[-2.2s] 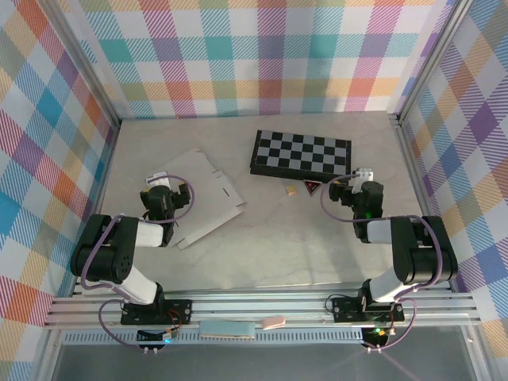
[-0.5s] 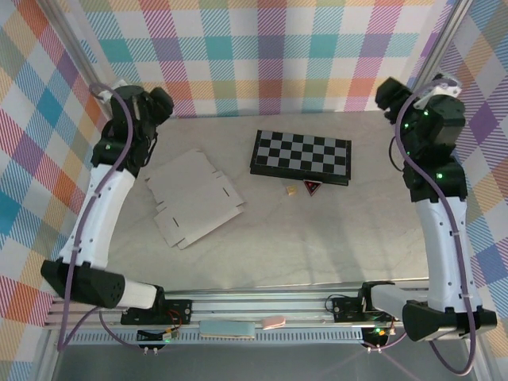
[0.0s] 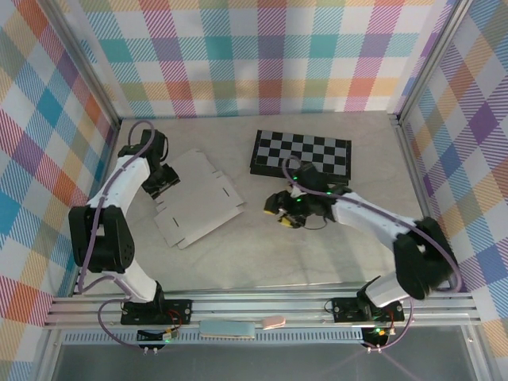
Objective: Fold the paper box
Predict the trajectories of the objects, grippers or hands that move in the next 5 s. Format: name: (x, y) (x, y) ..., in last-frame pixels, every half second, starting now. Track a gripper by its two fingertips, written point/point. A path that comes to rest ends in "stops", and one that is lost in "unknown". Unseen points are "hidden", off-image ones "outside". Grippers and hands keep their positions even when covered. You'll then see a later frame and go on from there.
white paper box: (194, 198) (194, 198) (194, 198) (190, 193) (188, 170) (200, 137) (220, 124) (235, 121) (250, 124) (260, 126) (266, 164)
robot's left gripper: (161, 193)/(173, 186) (162, 194)/(173, 187) (169, 195)/(180, 188) (171, 194)/(182, 188) (170, 148)/(183, 141) (173, 127)/(192, 126) (166, 143)/(191, 150) (171, 119)/(195, 127) (203, 117)/(220, 127) (232, 117)/(232, 117) (236, 146)/(237, 147)
robot's right gripper: (266, 210)/(278, 219) (226, 221)/(235, 230) (220, 217)/(226, 225) (218, 212)/(220, 215) (212, 185)/(212, 185) (219, 121)/(219, 121) (237, 92)/(237, 92) (259, 88)/(259, 88) (273, 89)/(273, 89) (279, 86)/(280, 91) (331, 91)/(336, 112)

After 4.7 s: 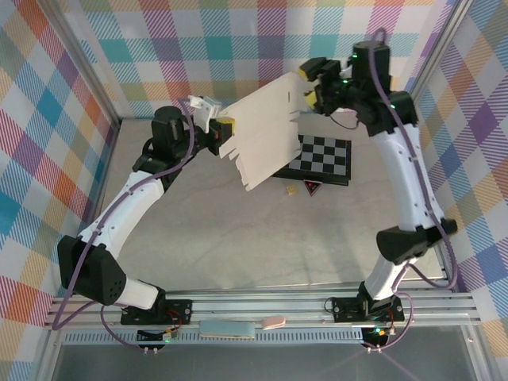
white paper box: (264, 129) (267, 187) (260, 194) (259, 195) (259, 194) (260, 197) (262, 184) stops
robot's left gripper: (233, 122)/(234, 122) (236, 164)/(237, 164) (236, 170)/(236, 170) (235, 172)/(235, 172) (235, 172)/(235, 172) (230, 169)/(235, 173) (220, 132)/(226, 129) (239, 147)/(244, 142) (234, 138)/(241, 132) (243, 145)/(250, 140) (247, 147)/(254, 142)
robot's right gripper: (299, 72)/(304, 92) (322, 116)/(329, 136) (270, 146)/(276, 163) (261, 142)/(265, 156) (259, 150)/(260, 155) (261, 157)/(261, 157) (270, 143)/(270, 143) stops

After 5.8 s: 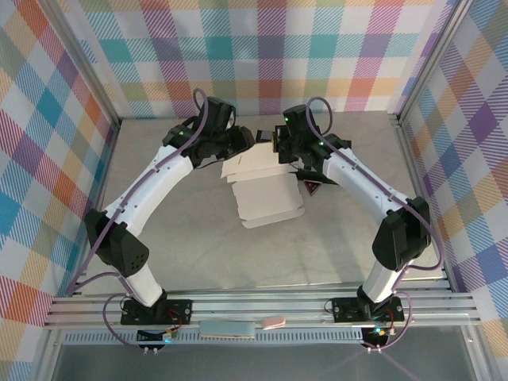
white paper box: (264, 182) (265, 181) (265, 179) (270, 175) (278, 171) (284, 168) (285, 169) (286, 169) (286, 169) (286, 171) (282, 190)
robot's left gripper: (241, 147)/(251, 142) (246, 146)/(255, 141) (247, 149)/(255, 143) (245, 135)/(251, 127) (220, 162)/(220, 161) (240, 153)/(241, 150) (243, 158)/(243, 154) (250, 160)/(251, 157) (253, 164)/(255, 159) (250, 171)/(256, 167) (229, 184)/(235, 181)
robot's right gripper: (274, 141)/(274, 141) (274, 141)/(274, 141) (274, 141)/(274, 141) (283, 137)/(283, 137) (302, 132)/(302, 132) (305, 136)/(305, 136) (305, 136)/(305, 137) (307, 133)/(307, 133) (307, 131)/(307, 131) (305, 133)/(305, 133) (297, 154)/(297, 154)

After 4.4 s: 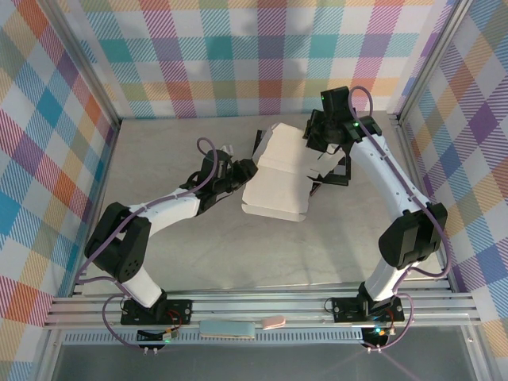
white paper box: (287, 170) (283, 185) (285, 197) (291, 202) (296, 207) (300, 215) (302, 208) (304, 208) stops
robot's left gripper: (251, 171)/(256, 167) (235, 181)/(241, 177) (227, 184)/(231, 183) (253, 191)/(257, 192) (260, 195)/(265, 198) (259, 198)/(265, 200) (258, 200)/(263, 202) (260, 201)/(265, 204) (267, 204)/(271, 207) (272, 202)/(277, 206) (272, 196)/(276, 199)
robot's right gripper: (305, 132)/(305, 132) (300, 150)/(300, 150) (294, 169)/(294, 169) (295, 167)/(295, 167) (294, 168)/(294, 168) (290, 174)/(290, 174) (294, 177)/(294, 177) (295, 180)/(295, 180) (296, 178)/(296, 178) (298, 176)/(298, 177) (300, 174)/(300, 174)

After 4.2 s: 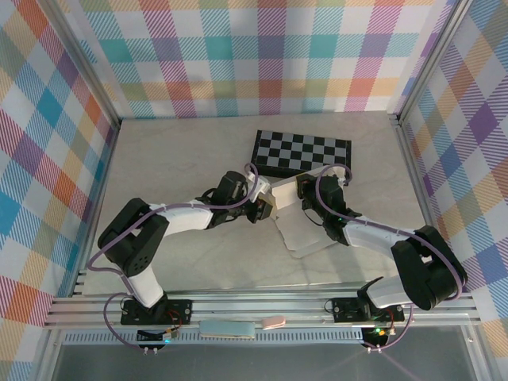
white paper box: (306, 207) (305, 205) (303, 203) (302, 201) (301, 197) (299, 194) (298, 193) (298, 197) (299, 200) (300, 204) (302, 207)
robot's left gripper: (270, 205)/(273, 208) (273, 200)/(277, 203) (275, 192)/(280, 194) (275, 193)/(280, 196) (268, 190)/(273, 192) (270, 186)/(274, 188) (265, 182)/(270, 185) (260, 187)/(266, 192) (246, 183)/(252, 188) (259, 184)/(263, 188) (266, 187)/(270, 192)
robot's right gripper: (296, 178)/(296, 178) (299, 176)/(299, 176) (297, 175)/(297, 175) (297, 177)/(297, 177) (294, 171)/(294, 171) (292, 168)/(292, 168) (292, 168)/(292, 168) (293, 166)/(293, 166) (292, 170)/(292, 170) stops

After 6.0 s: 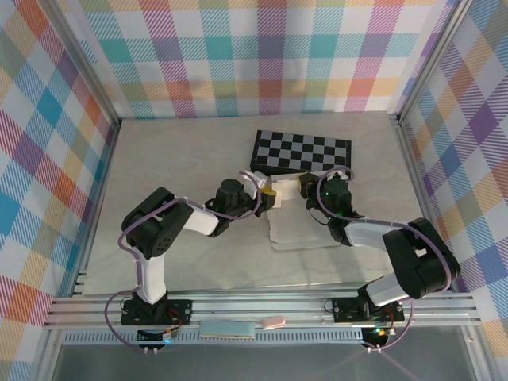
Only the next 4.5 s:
robot's left gripper: (271, 190)/(276, 195) (270, 191)/(276, 195) (274, 188)/(278, 190) (277, 185)/(280, 187) (276, 183)/(281, 185) (277, 183)/(278, 183) (271, 191)/(271, 191) (267, 187)/(271, 188) (268, 187)/(268, 187) (268, 182)/(268, 183)
robot's right gripper: (298, 176)/(298, 176) (298, 178)/(298, 178) (300, 177)/(300, 177) (303, 176)/(303, 176) (303, 176)/(303, 176) (304, 177)/(304, 177) (295, 180)/(295, 180) (294, 182)/(294, 182) (294, 182)/(294, 182) (292, 177)/(294, 189)

